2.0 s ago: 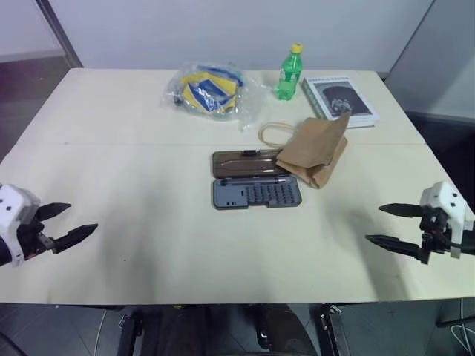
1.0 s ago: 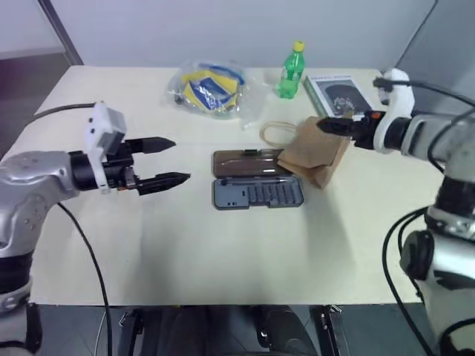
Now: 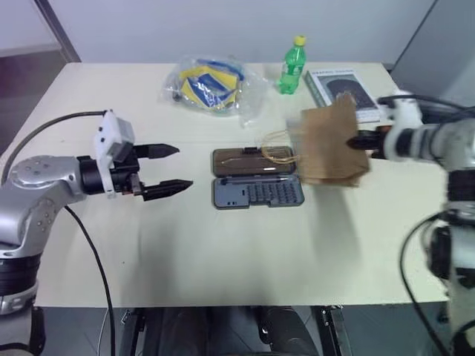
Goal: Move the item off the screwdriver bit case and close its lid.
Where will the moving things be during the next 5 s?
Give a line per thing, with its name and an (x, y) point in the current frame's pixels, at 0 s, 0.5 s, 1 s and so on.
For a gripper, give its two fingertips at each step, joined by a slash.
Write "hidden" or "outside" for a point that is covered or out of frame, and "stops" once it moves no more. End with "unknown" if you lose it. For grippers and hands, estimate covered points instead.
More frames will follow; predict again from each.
brown paper bag: (329, 145) (418, 212) stops
screwdriver bit case: (255, 179) (255, 179) (255, 179) (255, 179) (255, 179) (254, 181) (247, 189) (239, 195) (229, 199) stops
left gripper: (180, 150)/(194, 182) (204, 164)/(210, 199) (198, 135)/(206, 167) (212, 133)/(223, 158) (216, 149)/(223, 159) (218, 158)/(223, 160) (217, 159)/(220, 159) (207, 160)/(210, 160) (187, 162)/(190, 162) (180, 150)/(183, 150) (188, 161)/(191, 160)
right gripper: (348, 144)/(346, 142) (447, 208)/(445, 206) (450, 168)/(433, 192) (341, 165)/(338, 205) (335, 174)/(326, 213) (328, 178)/(315, 216) (322, 181)/(310, 218) (316, 183)/(306, 221) (309, 183)/(300, 219) (306, 183)/(298, 220) (311, 184)/(302, 221)

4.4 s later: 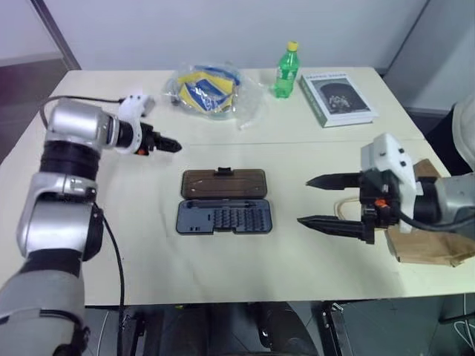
screwdriver bit case: (223, 202) (227, 202) (230, 202) (233, 204) (220, 224) (217, 234) (211, 238) (212, 238) (212, 237) (212, 236) (213, 234)
left gripper: (179, 148)/(182, 148) (187, 159)/(190, 158) (195, 170)/(198, 168) (201, 179)/(204, 177) (194, 190)/(197, 189) (196, 196)/(199, 195) (175, 196)/(172, 223) (177, 242)/(179, 248) (179, 259)/(182, 259) (175, 242)/(178, 241) (169, 219)/(172, 217)
right gripper: (305, 183)/(297, 220) (310, 184)/(301, 221) (316, 185)/(305, 223) (320, 185)/(308, 224) (309, 191)/(299, 229) (298, 191)/(290, 228) (278, 180)/(269, 212) (258, 180)/(251, 208) (246, 193)/(243, 203) (243, 195)/(241, 198) (243, 193)/(241, 194)

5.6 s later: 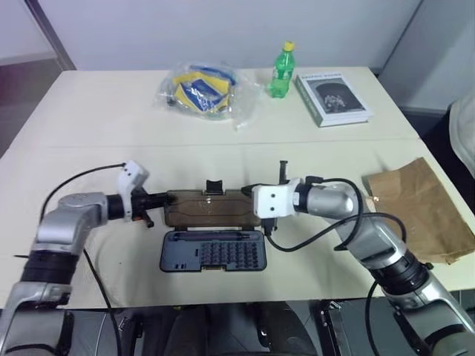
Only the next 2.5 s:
screwdriver bit case: (213, 231) (212, 239) (211, 247) stops
left gripper: (174, 200)/(177, 197) (182, 200)/(185, 199) (190, 201)/(193, 200) (204, 218)/(207, 216) (208, 224)/(211, 223) (211, 227)/(214, 226)
right gripper: (243, 191)/(240, 190) (236, 220)/(234, 220) (229, 249)/(227, 250) (208, 273)/(205, 275) (207, 270)/(204, 271) (207, 268)/(205, 270)

